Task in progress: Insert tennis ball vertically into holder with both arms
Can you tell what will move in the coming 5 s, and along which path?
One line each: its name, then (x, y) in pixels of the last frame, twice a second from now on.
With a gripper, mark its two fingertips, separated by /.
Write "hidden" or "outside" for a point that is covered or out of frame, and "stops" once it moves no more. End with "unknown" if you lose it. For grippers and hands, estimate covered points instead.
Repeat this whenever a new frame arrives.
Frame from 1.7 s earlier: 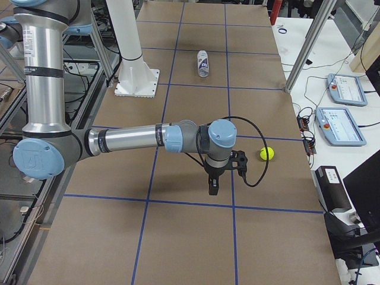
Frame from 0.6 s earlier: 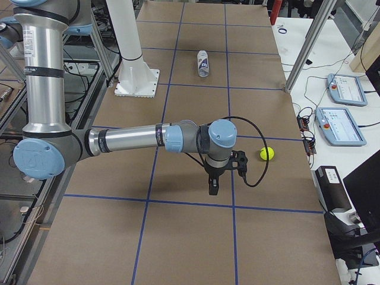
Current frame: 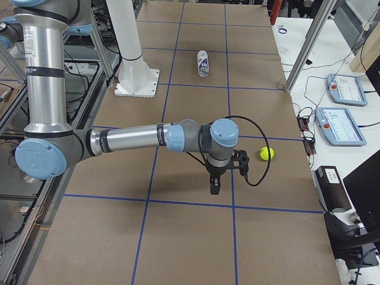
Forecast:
robot's left gripper: outside/(230, 4) (240, 15)/(230, 20) (233, 38)/(221, 42) (223, 52)/(211, 54) (217, 62)/(204, 64) (213, 66)/(200, 68) stops

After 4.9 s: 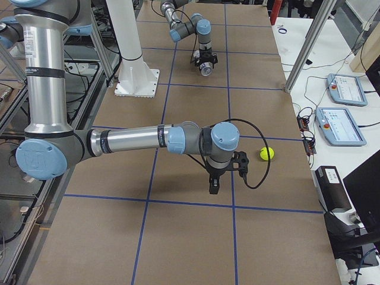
clear tennis ball can: (205, 63) (205, 63) (205, 63) (205, 63) (205, 63) (205, 63) (206, 59) (209, 53) (212, 47) (215, 48) (218, 53)
robot's left gripper: (212, 68)/(200, 70) (212, 68)/(200, 70) (212, 68)/(200, 70) (211, 68)/(199, 71) (211, 68)/(199, 71) (211, 69)/(199, 72) (211, 70)/(200, 72) (211, 69)/(201, 72) (217, 56)/(207, 59) (229, 37)/(219, 43) (237, 36)/(230, 41)

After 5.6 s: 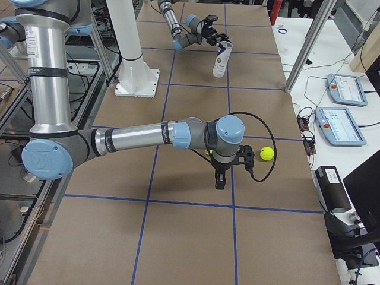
clear tennis ball can: (222, 59) (220, 63) (220, 64) (220, 65) (219, 66) (217, 66) stops
robot's left gripper: (230, 44)/(223, 47) (228, 47)/(220, 51) (228, 49)/(220, 53) (228, 50)/(220, 54) (226, 51)/(218, 55) (225, 51)/(217, 56) (225, 52)/(217, 57) (225, 50)/(216, 55) (225, 38)/(215, 43) (231, 29)/(222, 35) (236, 28)/(229, 33)
robot's right gripper: (217, 165)/(218, 186) (217, 166)/(218, 186) (217, 166)/(218, 186) (217, 165)/(218, 186) (217, 166)/(218, 186) (217, 166)/(218, 186) (217, 166)/(218, 187) (217, 166)/(218, 187) (217, 165)/(219, 185) (222, 156)/(225, 176) (232, 138)/(234, 157)

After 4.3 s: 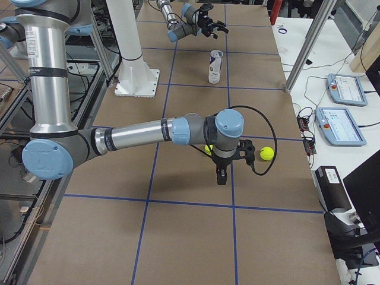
yellow tennis ball: (211, 149) (211, 149) (211, 149) (211, 149) (211, 149) (211, 149) (211, 149) (211, 149) (216, 141) (222, 130) (229, 118)
robot's left gripper: (228, 32)/(218, 37) (235, 27)/(227, 33) (235, 29)/(228, 34) (234, 31)/(227, 35) (234, 31)/(227, 35) (234, 32)/(227, 36) (234, 32)/(227, 36) (234, 32)/(227, 36) (234, 32)/(227, 36) (233, 33)/(227, 37) (228, 41)/(221, 45)
robot's right gripper: (219, 161)/(221, 181) (230, 144)/(234, 163) (228, 128)/(229, 146) (221, 123)/(223, 139) (216, 131)/(219, 145) (216, 137)/(219, 151) (212, 140)/(215, 153) (210, 141)/(213, 154) (211, 142)/(213, 151) (218, 130)/(221, 139) (230, 113)/(234, 122)

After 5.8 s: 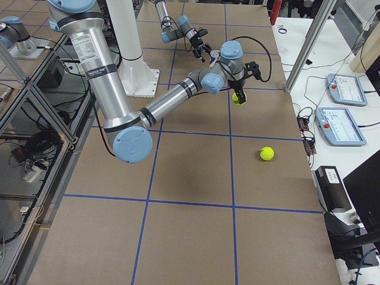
yellow tennis ball: (238, 98) (241, 92) (242, 88) (242, 86) (241, 85) (241, 85) (241, 84) (240, 80) (240, 75) (238, 64) (235, 53)
robot's left gripper: (212, 57)/(205, 62) (209, 65)/(201, 70) (210, 66)/(201, 72) (212, 67)/(204, 73) (215, 65)/(206, 71) (216, 67)/(208, 73) (219, 66)/(211, 73) (221, 67)/(213, 73) (221, 70)/(213, 76) stops
robot's right gripper: (237, 94)/(242, 103) (241, 86)/(245, 96) (241, 83)/(245, 93) (240, 82)/(244, 91) (240, 81)/(244, 90) (240, 80)/(244, 90) (240, 80)/(244, 89) (239, 76)/(243, 85) (238, 72)/(242, 82) (237, 62)/(241, 71) (235, 45)/(238, 54)

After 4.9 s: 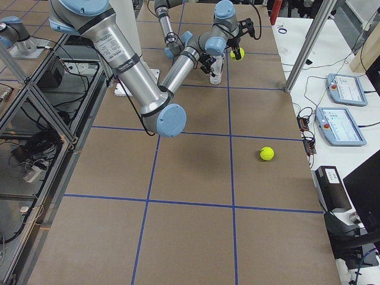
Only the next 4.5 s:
yellow tennis ball: (237, 53) (229, 50) (221, 46) (220, 49) (219, 52) (218, 56) (217, 64) (216, 72) (216, 78) (216, 78)
robot's right gripper: (236, 49)/(239, 59) (227, 39)/(230, 48) (220, 42)/(223, 51) (220, 43)/(223, 51) (220, 44)/(223, 52) (220, 42)/(224, 53) (220, 41)/(224, 52) (219, 40)/(224, 51) (224, 43)/(228, 53) (241, 57)/(245, 67)

